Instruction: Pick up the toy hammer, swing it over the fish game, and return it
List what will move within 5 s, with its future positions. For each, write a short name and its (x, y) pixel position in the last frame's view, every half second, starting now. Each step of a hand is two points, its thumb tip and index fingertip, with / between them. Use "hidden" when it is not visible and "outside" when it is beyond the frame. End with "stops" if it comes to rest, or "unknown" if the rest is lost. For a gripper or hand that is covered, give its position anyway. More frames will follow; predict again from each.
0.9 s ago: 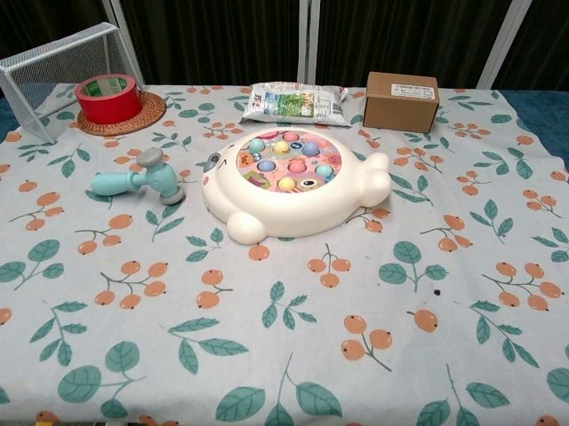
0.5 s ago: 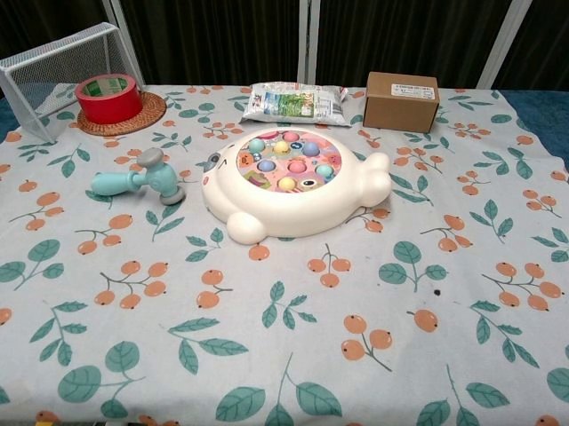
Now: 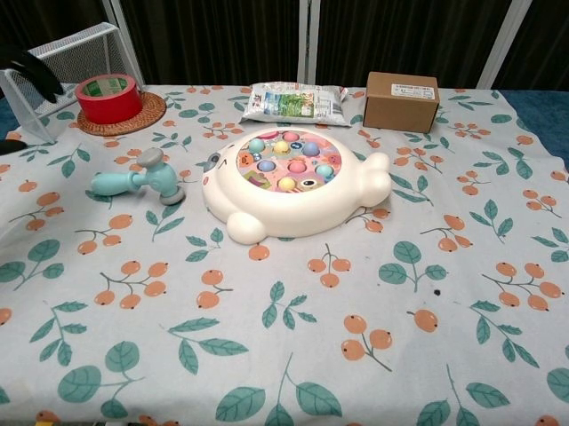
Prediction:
teal toy hammer: (145, 179) (145, 179) (145, 179) (144, 178) (143, 171) (148, 145) (188, 116) (213, 112) (230, 110) (233, 111) (227, 100)
robot hand: (27, 146)/(56, 101) (125, 182)/(148, 156) (145, 192)/(161, 160) (153, 188)/(165, 159) (152, 179)/(163, 151) (158, 149)/(169, 120) (198, 124)/(214, 97) (224, 120)/(243, 95) (243, 119)/(263, 95) (247, 122)/(269, 98) (241, 110)/(262, 86)

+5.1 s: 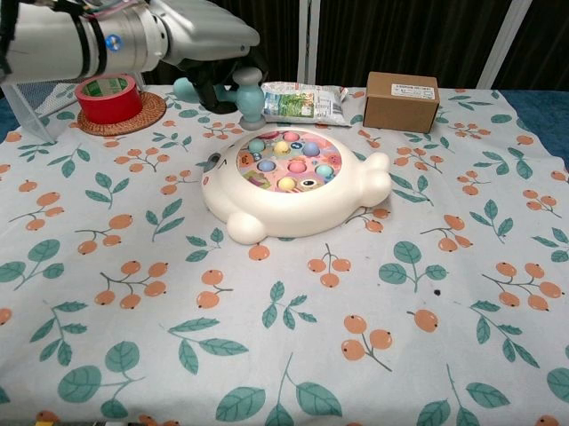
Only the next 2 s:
teal toy hammer: (226, 97) (147, 116) (123, 162) (119, 178) (116, 183)
robot hand: (239, 107)/(260, 83) (158, 124)/(169, 96) (136, 168)/(146, 141) (131, 187)/(143, 159) (126, 193)/(140, 164)

